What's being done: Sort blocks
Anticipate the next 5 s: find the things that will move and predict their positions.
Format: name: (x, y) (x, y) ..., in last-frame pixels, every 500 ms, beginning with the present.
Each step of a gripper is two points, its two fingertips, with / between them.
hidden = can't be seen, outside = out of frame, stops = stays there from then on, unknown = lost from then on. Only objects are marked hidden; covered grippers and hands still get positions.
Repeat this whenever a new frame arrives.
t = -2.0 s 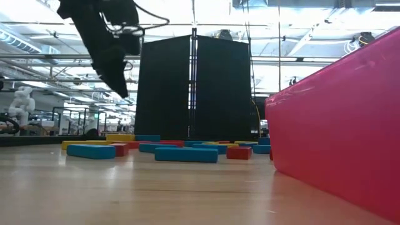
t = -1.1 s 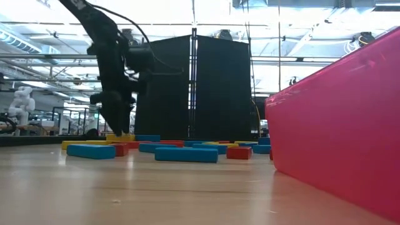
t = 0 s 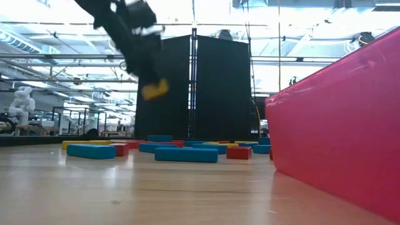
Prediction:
yellow block: (155, 90) (189, 1) hidden hidden hidden hidden hidden hidden hidden (383, 25) hidden
left gripper: (156, 91)/(154, 89) (190, 2)/(188, 0) outside outside outside outside outside outside outside (188, 19)/(188, 0) (188, 22)/(188, 0)
right gripper: outside (317, 7)/(312, 0) outside outside outside outside outside outside outside (386, 26)/(380, 13) outside

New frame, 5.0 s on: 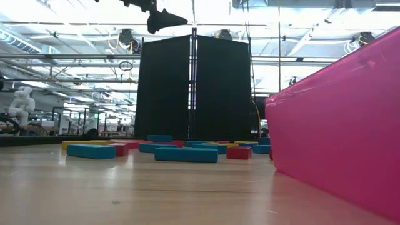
yellow block: (84, 145) (84, 145) (84, 145) (84, 145) (84, 145) (84, 145) (95, 138) (125, 122) (154, 105) hidden hidden
left gripper: (188, 22)/(188, 0) (188, 22)/(188, 0) (188, 23)/(187, 0) (177, 56)/(180, 39) (145, 111)/(152, 106) (114, 131)/(115, 128) (112, 137)/(111, 135) (133, 122)/(131, 119) (154, 107)/(152, 103) outside outside
right gripper: outside outside outside outside (328, 43)/(322, 28) (327, 47)/(322, 33) (324, 45)/(318, 31) (316, 39)/(309, 24) (308, 33)/(299, 18) outside outside

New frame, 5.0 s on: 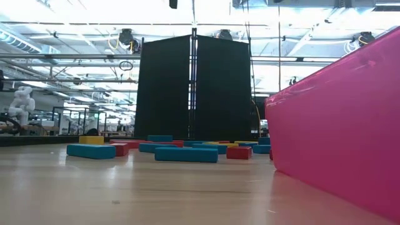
left gripper: outside outside outside outside outside (201, 21)/(204, 5) (199, 25)/(201, 11) (195, 31)/(198, 18) (183, 44)/(187, 33) (134, 88)/(145, 82) (100, 120)/(116, 118)

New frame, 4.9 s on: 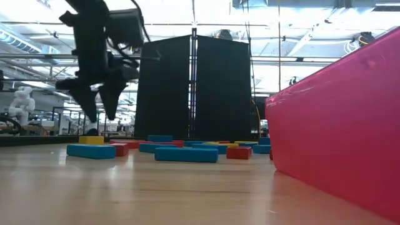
yellow block: (91, 141) (117, 123) (143, 104) (169, 85) (200, 27) hidden hidden hidden hidden hidden (364, 33)
left gripper: (94, 122)/(112, 121) (121, 110)/(131, 107) (147, 98)/(150, 94) (173, 86)/(169, 81) (203, 29)/(200, 24) (212, 2)/(210, 1) (211, 0)/(209, 0) outside outside (219, 8)/(219, 4) (212, 39)/(215, 21)
right gripper: outside outside outside (375, 53)/(370, 41) outside outside outside outside outside outside (359, 33)/(351, 26)

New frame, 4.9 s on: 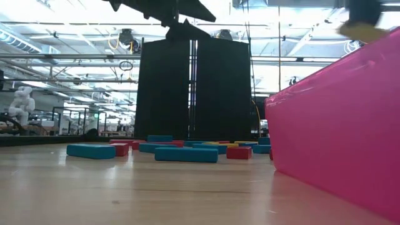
yellow block: (211, 145) (211, 145) (211, 145) (211, 145) (211, 145) (211, 145) (211, 145) (215, 145) (233, 85) (254, 18) (255, 18)
left gripper: (212, 38)/(216, 20) (211, 43)/(215, 24) (210, 47)/(214, 29) (189, 93)/(207, 80) (193, 124)/(216, 118) (197, 133)/(220, 129) (199, 144)/(220, 142) (209, 147)/(217, 144) (234, 88)/(231, 83) (254, 21)/(251, 17) (254, 23)/(251, 19)
right gripper: (359, 33)/(351, 26) outside outside outside outside outside outside outside (334, 52)/(326, 39) (290, 6)/(284, 0) (282, 14)/(275, 0)

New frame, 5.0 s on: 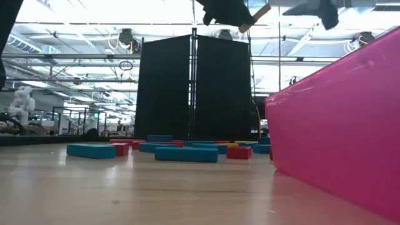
yellow block: (255, 18) (246, 33) (249, 29) (249, 36) (251, 35) (251, 35) (251, 36) (257, 40) hidden hidden hidden
left gripper: (254, 23)/(251, 19) (242, 39)/(241, 35) (246, 36)/(244, 32) (246, 44)/(244, 39) (249, 42)/(246, 37) (249, 42)/(246, 37) (249, 42)/(246, 37) (240, 54)/(240, 45) (216, 69)/(218, 61) (213, 72)/(215, 66) (219, 69)/(221, 63)
right gripper: (282, 14)/(275, 0) (266, 33)/(258, 11) (259, 39)/(252, 19) (258, 38)/(251, 21) (253, 44)/(247, 30) (252, 39)/(248, 28) (252, 39)/(248, 29) (258, 42)/(254, 35) outside outside outside

